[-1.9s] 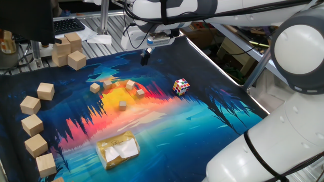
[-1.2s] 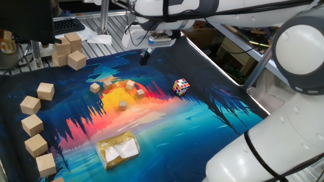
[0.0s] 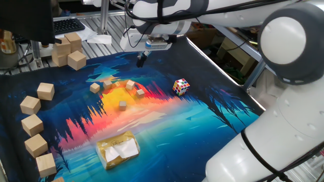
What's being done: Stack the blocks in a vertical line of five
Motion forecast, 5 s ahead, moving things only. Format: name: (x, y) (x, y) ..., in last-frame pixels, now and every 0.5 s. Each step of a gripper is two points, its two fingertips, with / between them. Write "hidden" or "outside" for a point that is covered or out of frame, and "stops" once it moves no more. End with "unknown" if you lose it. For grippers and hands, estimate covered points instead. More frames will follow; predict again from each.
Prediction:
gripper: (139, 66)/(139, 66) (138, 66)/(138, 66) (138, 65)/(138, 65) (138, 65)/(138, 65) (138, 65)/(138, 65) (137, 65)/(137, 65) (137, 66)/(137, 66) (137, 66)/(137, 66) (134, 68)/(134, 68) (128, 75)/(128, 75) (124, 85)/(124, 85)

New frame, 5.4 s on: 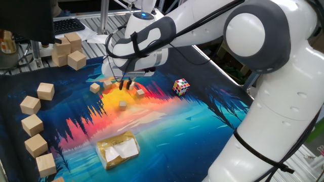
gripper: (124, 85)/(124, 85) (124, 85)/(124, 85) (124, 85)/(124, 85) (133, 93)/(114, 93) (132, 100)/(114, 101) (132, 102)/(113, 103) (131, 104)/(113, 103) stops

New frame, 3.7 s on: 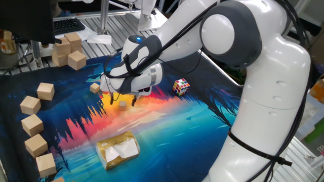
small wooden cube: (123, 106) (122, 106) (122, 106) (122, 106) (122, 106) (122, 106) (122, 106) (123, 101) (128, 93) (131, 90) (135, 86)
gripper: (131, 105)/(113, 104) (131, 106)/(112, 105) (131, 106)/(112, 105) (131, 106)/(112, 105) (131, 106)/(112, 105) (131, 106)/(112, 105) (124, 105)/(119, 105) (125, 102)/(120, 102) (129, 93)/(124, 94) (134, 86)/(130, 87) (138, 83)/(134, 84)

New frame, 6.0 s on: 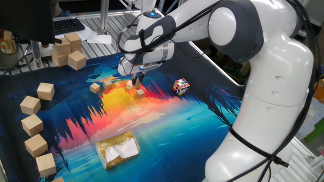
small wooden cube: (137, 84) (137, 84) (138, 85) (140, 86) (141, 87) stops
gripper: (139, 83)/(135, 84) (139, 83)/(135, 84) (139, 83)/(135, 84) (139, 83)/(135, 84) (143, 86)/(139, 87) (144, 88)/(140, 89) stops

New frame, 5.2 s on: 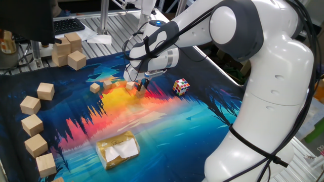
gripper: (144, 89)/(140, 90) (144, 89)/(140, 90) (144, 89)/(140, 90) (144, 89)/(140, 90) (144, 89)/(140, 90) (146, 88)/(137, 91) (147, 85)/(131, 88) (144, 81)/(126, 82) (139, 81)/(121, 79) (135, 82)/(116, 78) (134, 82)/(116, 78)

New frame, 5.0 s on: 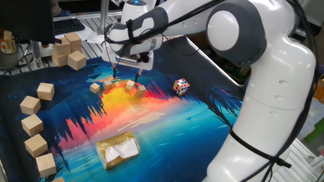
gripper: (134, 82)/(116, 78) (134, 81)/(116, 78) (134, 81)/(115, 78) (128, 81)/(110, 76) (119, 83)/(100, 77) (112, 85)/(94, 79) (109, 86)/(92, 79) (105, 88)/(89, 80) stops

